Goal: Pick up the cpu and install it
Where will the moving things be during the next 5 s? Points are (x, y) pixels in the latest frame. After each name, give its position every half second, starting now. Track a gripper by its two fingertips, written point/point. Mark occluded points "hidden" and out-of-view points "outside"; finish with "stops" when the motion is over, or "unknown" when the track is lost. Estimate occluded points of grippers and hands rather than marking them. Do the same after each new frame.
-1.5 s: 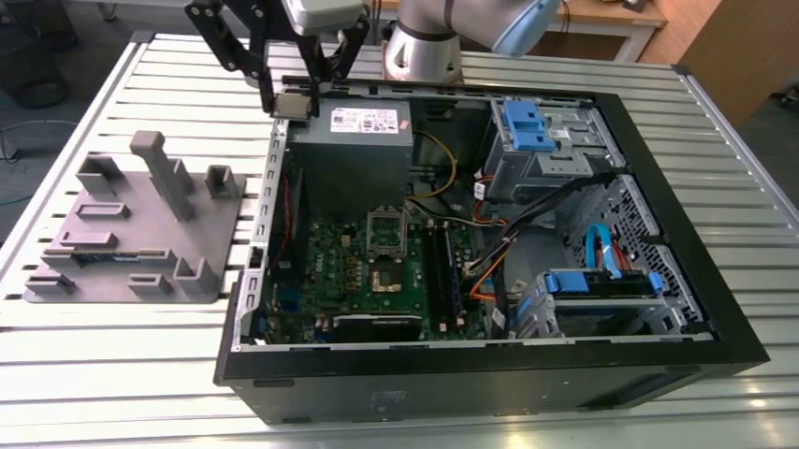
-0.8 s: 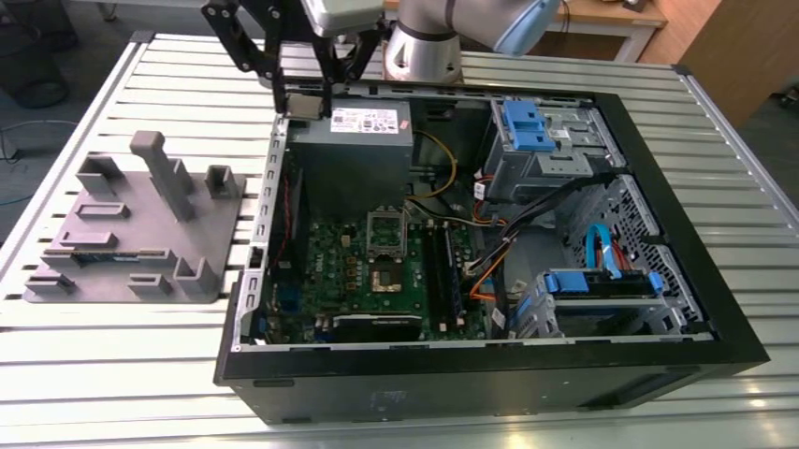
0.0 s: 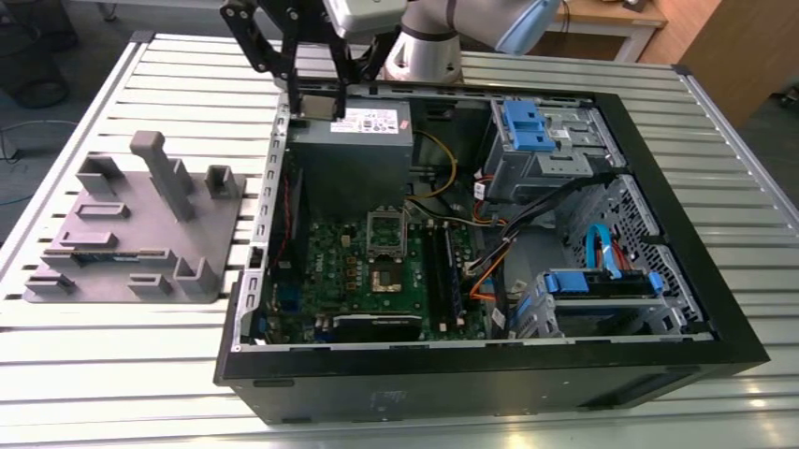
square silver CPU chip: (318, 107) (326, 107) (333, 107) (343, 109) (351, 110) (353, 115) (353, 120) (355, 123) (357, 127) (360, 130) (360, 133)
gripper: (343, 122)/(304, 119) (350, 123)/(311, 120) (358, 123)/(319, 120) (366, 124)/(328, 121) (373, 125)/(335, 122) (374, 130)/(336, 127) (375, 134)/(337, 131) (376, 137)/(339, 135) (379, 140)/(342, 139) (381, 143)/(344, 142) (382, 146)/(344, 145)

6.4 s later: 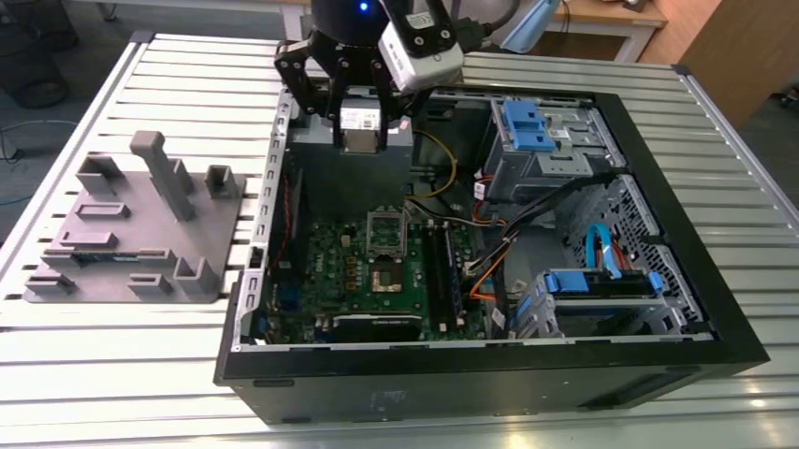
square silver CPU chip: (360, 141) (360, 144) (361, 148) (361, 156) (360, 162) (360, 168) (364, 172) (368, 175) (371, 179) (373, 184) (373, 186)
gripper: (382, 154)/(344, 153) (382, 155)/(345, 154) (382, 160)/(345, 160) (381, 167)/(344, 167) (381, 174)/(344, 174) (381, 180)/(345, 180) (386, 183)/(350, 182) (393, 186)/(356, 185) (394, 191)/(357, 191) (394, 196)/(358, 196) (394, 199)/(358, 199)

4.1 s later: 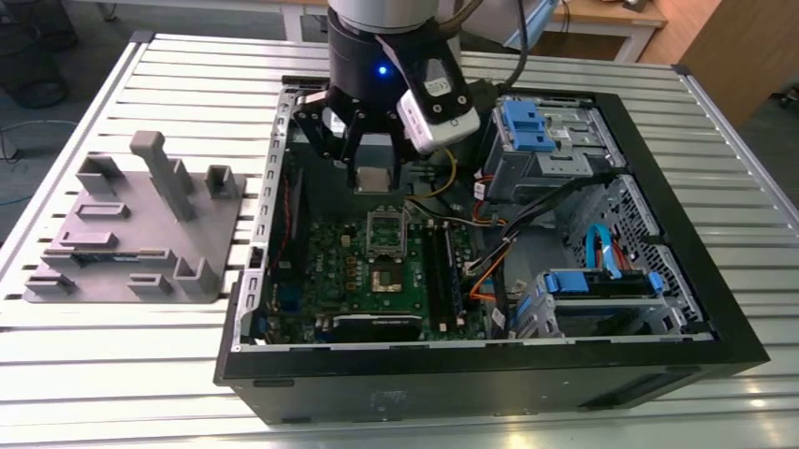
square silver CPU chip: (372, 180) (373, 185) (373, 187) (373, 188) (372, 189) (373, 193) (374, 196) (376, 197) (379, 197) stops
gripper: (394, 192)/(358, 192) (394, 197)/(358, 197) (394, 199)/(358, 199) (394, 199)/(358, 199) (394, 201)/(358, 200) (393, 204)/(358, 204) (395, 207)/(360, 207) (400, 208)/(366, 208) stops

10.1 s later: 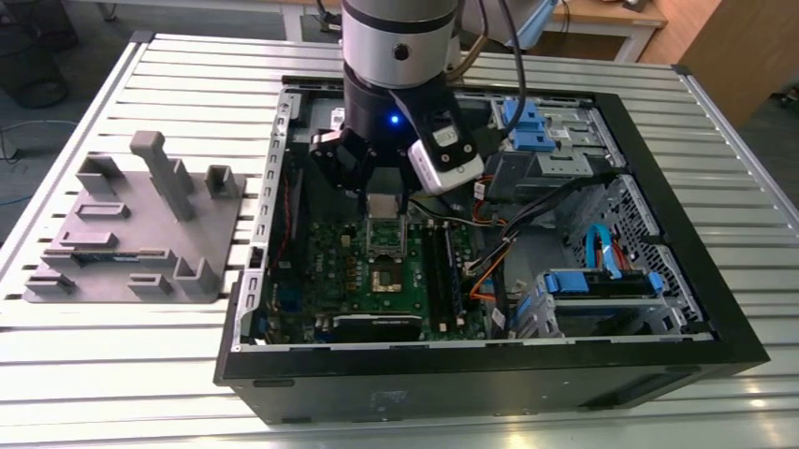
square silver CPU chip: (383, 206) (383, 208) (383, 211) (383, 217) (382, 224) (382, 229) (382, 230) stops
gripper: (401, 217)/(367, 217) (401, 219)/(367, 219) (401, 222)/(367, 223) (401, 229)/(367, 229) (401, 237)/(367, 237) (401, 242)/(367, 242) stops

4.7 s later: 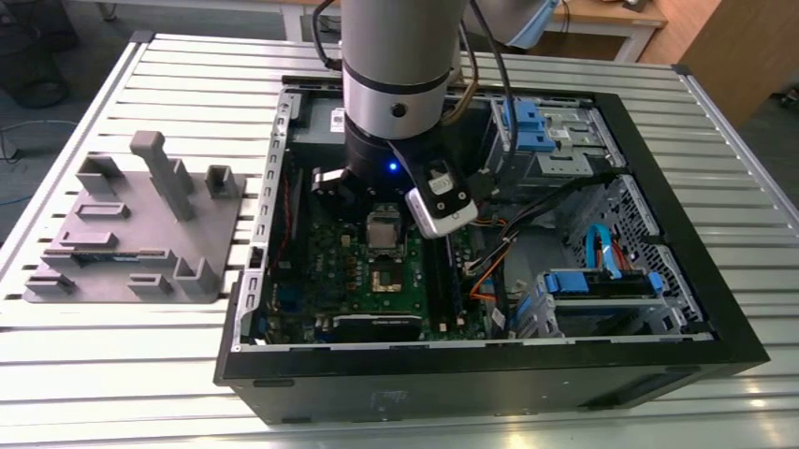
square silver CPU chip: (382, 234) (382, 237) (382, 238) (382, 238) (382, 240) (382, 242) (382, 244) (382, 247) stops
gripper: (400, 247)/(367, 247) (400, 249)/(367, 249) (400, 250)/(367, 250) (400, 250)/(367, 250) (400, 251)/(367, 251) (400, 253)/(367, 253) (399, 255)/(367, 256) (399, 258)/(367, 259) stops

